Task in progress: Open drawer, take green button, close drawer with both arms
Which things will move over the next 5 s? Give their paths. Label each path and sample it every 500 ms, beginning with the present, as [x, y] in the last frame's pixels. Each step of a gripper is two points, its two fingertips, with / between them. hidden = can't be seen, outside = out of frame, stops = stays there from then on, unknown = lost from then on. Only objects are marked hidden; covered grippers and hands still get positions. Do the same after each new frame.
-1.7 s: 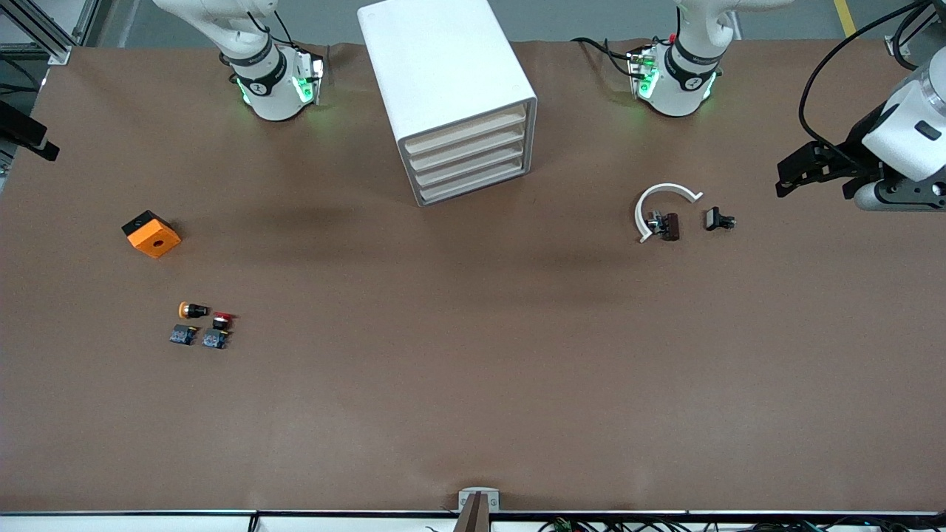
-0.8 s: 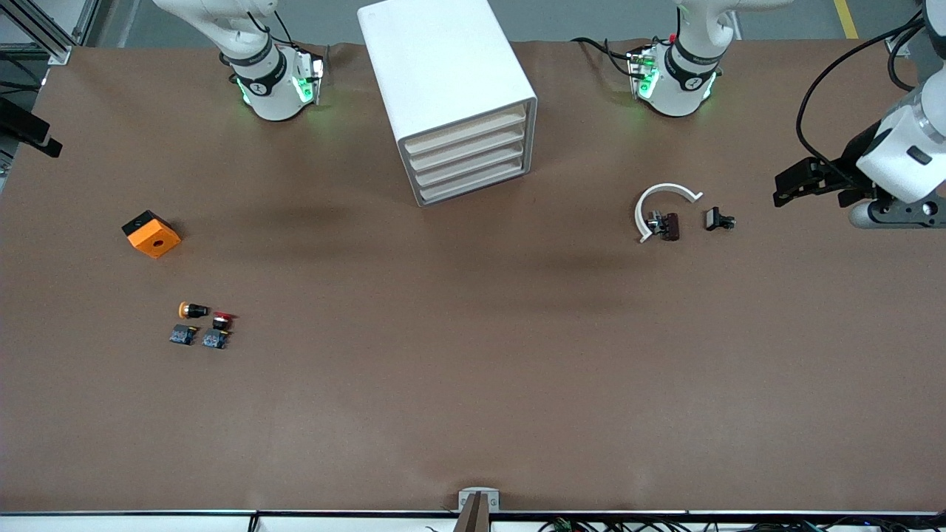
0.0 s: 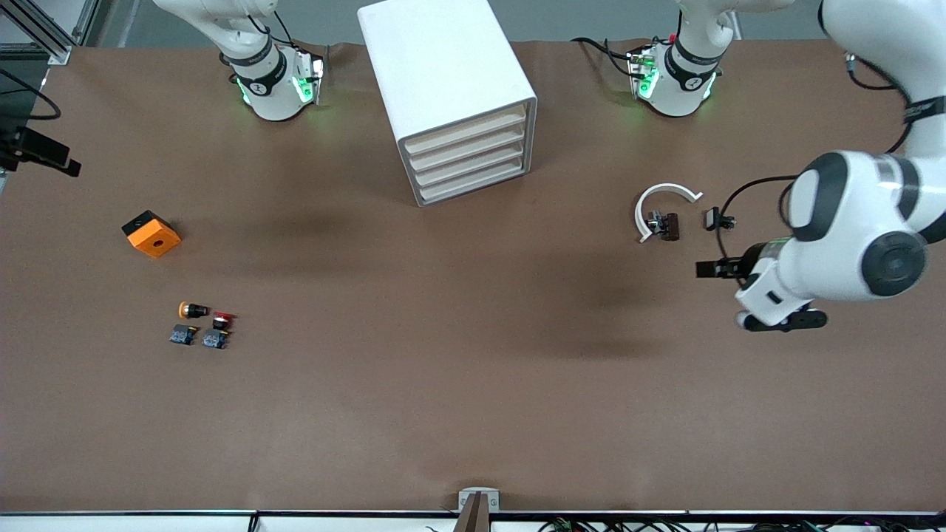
robot's left gripper: [703, 268]/[750, 265] [623, 284]/[663, 266] [575, 279]/[598, 243] [545, 256]/[552, 218] [527, 220]/[528, 191] [518, 197]/[518, 184] [511, 171]/[511, 161] [511, 155]/[511, 146] [506, 142]/[506, 134] [505, 137]/[505, 135] [513, 155]/[513, 153]
robot's right gripper: [20, 166]/[78, 171] [52, 203]/[105, 208] [45, 205]/[99, 210] [46, 205]/[99, 211] [49, 206]/[102, 211] [53, 206]/[105, 211] [54, 207]/[106, 212] [53, 207]/[105, 212] [53, 207]/[105, 213] [66, 206]/[116, 216] [115, 206]/[165, 222]

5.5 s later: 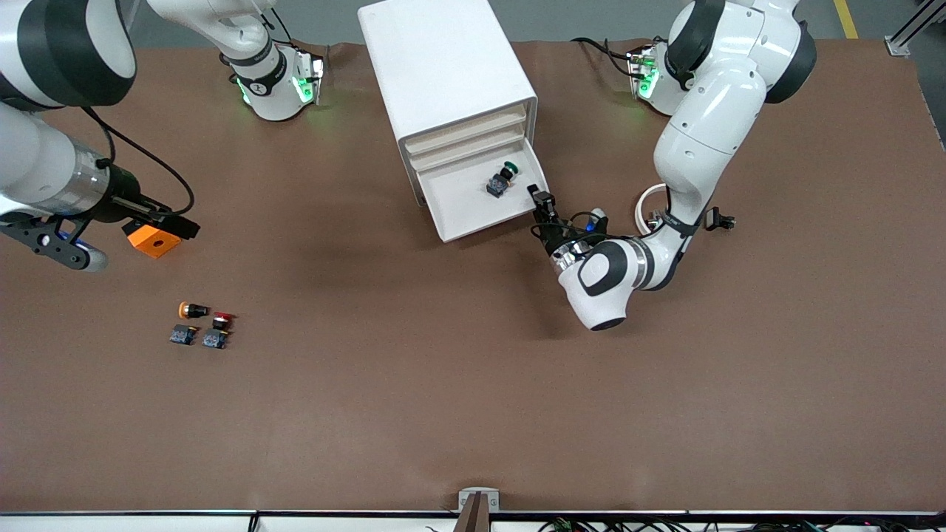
white drawer: [477, 173] [482, 186] [486, 198] stops
green button: [501, 179] [506, 191] [511, 204] [511, 204] [511, 204] [511, 204] [511, 204] [511, 204] [511, 204] [498, 215] [457, 247]
robot's left gripper: [530, 187]/[530, 185] [533, 206]/[533, 204] [542, 218]/[542, 215] [542, 225]/[543, 211] [545, 245]/[548, 219] [552, 259]/[562, 227] [574, 280]/[594, 245] [579, 302]/[606, 272] [573, 322]/[605, 297] [563, 325]/[597, 302] [564, 327]/[598, 303]
robot's right gripper: [148, 207]/[195, 231] [211, 222]/[249, 251] [329, 242]/[362, 273] [412, 228]/[447, 255] [457, 208]/[495, 227] [484, 210]/[520, 228] [489, 207]/[523, 225] [489, 206]/[522, 224] [498, 214]/[512, 223] [502, 219]/[516, 228] [484, 256]/[500, 263]

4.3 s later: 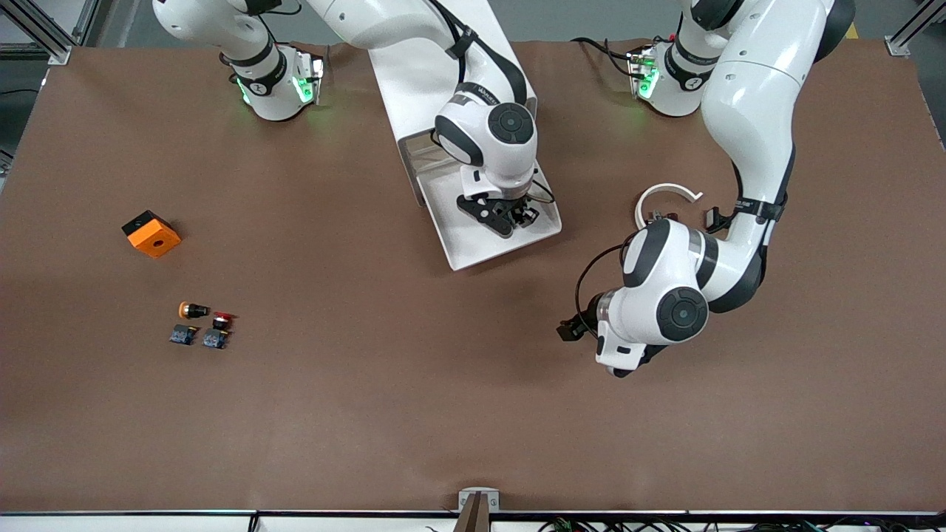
white drawer: [486, 198] [486, 198] [486, 198] [486, 198] [486, 198] [484, 193] [478, 182] [472, 165] [465, 147] [462, 136] [460, 129]
green button: [511, 204] [471, 236] [430, 269] [350, 302] [285, 324] [256, 328] [245, 327] [249, 327] [251, 329] stops
robot's left gripper: [564, 325]/[598, 301] [564, 326]/[598, 303] [555, 319]/[590, 296] [536, 301]/[572, 282] [515, 283]/[552, 268] [495, 258]/[531, 246] [482, 241]/[518, 229] [476, 229]/[512, 215] [465, 208]/[499, 193] [456, 190]/[490, 175] [453, 178]/[487, 163]
robot's right gripper: [500, 215]/[514, 224] [497, 239]/[513, 248] [430, 285]/[449, 291] [340, 323]/[360, 324] [279, 349]/[298, 347] [240, 347]/[258, 346] [236, 342]/[253, 342] [240, 342]/[256, 343] [241, 345]/[257, 345] stops

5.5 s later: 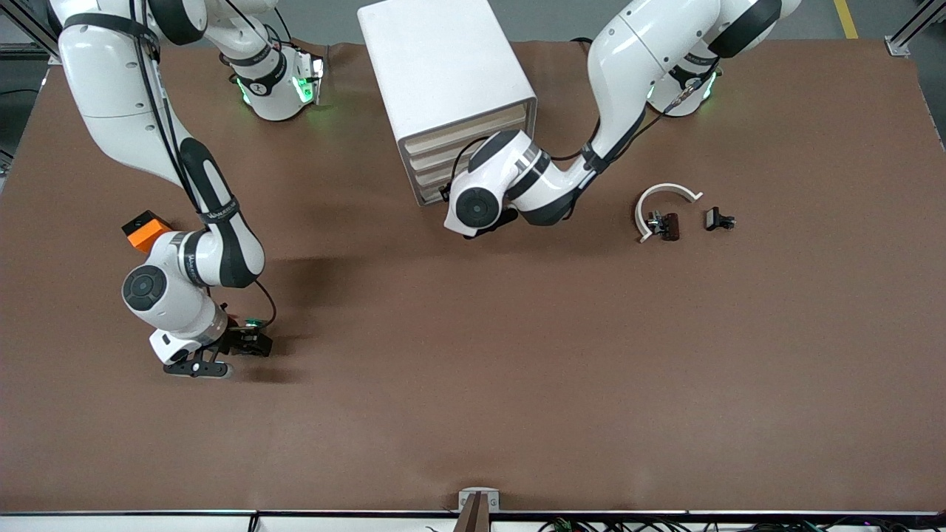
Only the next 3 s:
robot's left gripper: [454, 183]/[487, 167] [495, 248]/[530, 229] [595, 306]/[633, 283] [691, 277]/[739, 267] [775, 214]/[830, 212] [820, 181]/[879, 177] [816, 198]/[875, 196]
robot's right gripper: [227, 351]/[264, 353] [219, 348]/[259, 349] [184, 314]/[227, 316] [100, 237]/[152, 240] [50, 208]/[105, 214] [17, 191]/[77, 199] [6, 165]/[69, 174]

